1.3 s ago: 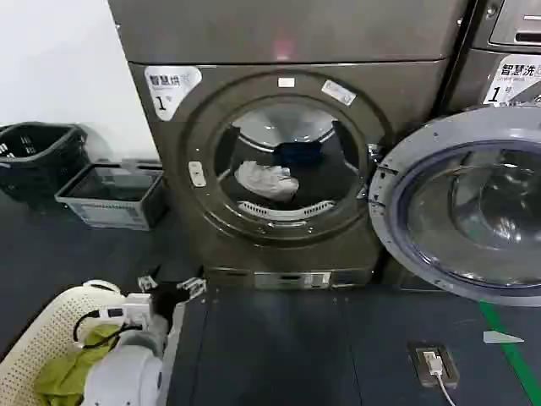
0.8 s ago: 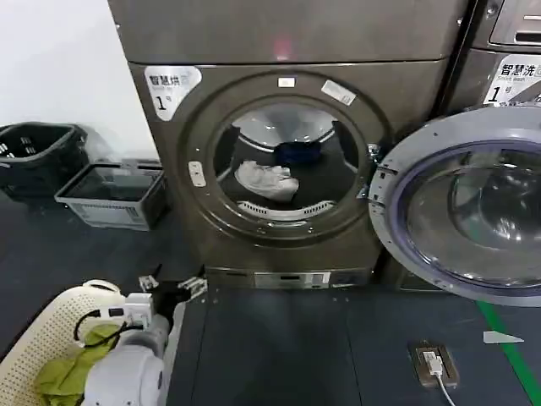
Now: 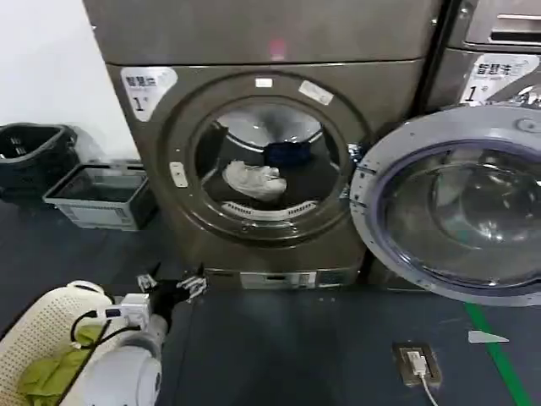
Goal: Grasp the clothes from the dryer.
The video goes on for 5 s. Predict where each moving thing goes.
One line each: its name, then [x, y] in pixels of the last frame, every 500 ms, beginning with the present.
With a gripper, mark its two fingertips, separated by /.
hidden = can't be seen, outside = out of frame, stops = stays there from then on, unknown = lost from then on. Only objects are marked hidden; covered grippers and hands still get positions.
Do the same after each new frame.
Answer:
light gray garment: [254, 181] [244, 181] [233, 181] [226, 181] [219, 183] [218, 188] [216, 197] [214, 206] [211, 214] [211, 224] [207, 235]

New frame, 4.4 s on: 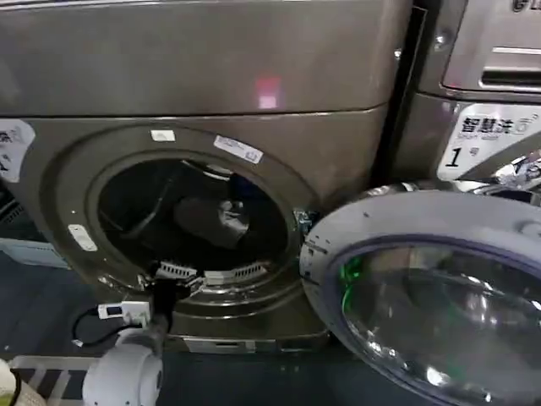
light gray garment: [211, 222] [208, 232] [206, 240] [206, 246] [205, 250] [205, 250] [205, 250] [205, 250] [207, 251] [215, 248] hidden
black two-finger gripper: [159, 261]/[202, 262] [158, 261]/[201, 263] [157, 256]/[199, 258] [156, 247]/[196, 249] [156, 238]/[194, 240] [159, 230]/[195, 233] [162, 223]/[196, 225] [167, 224]/[199, 226] [178, 232]/[202, 236] [193, 236]/[204, 240] [194, 218]/[200, 220]

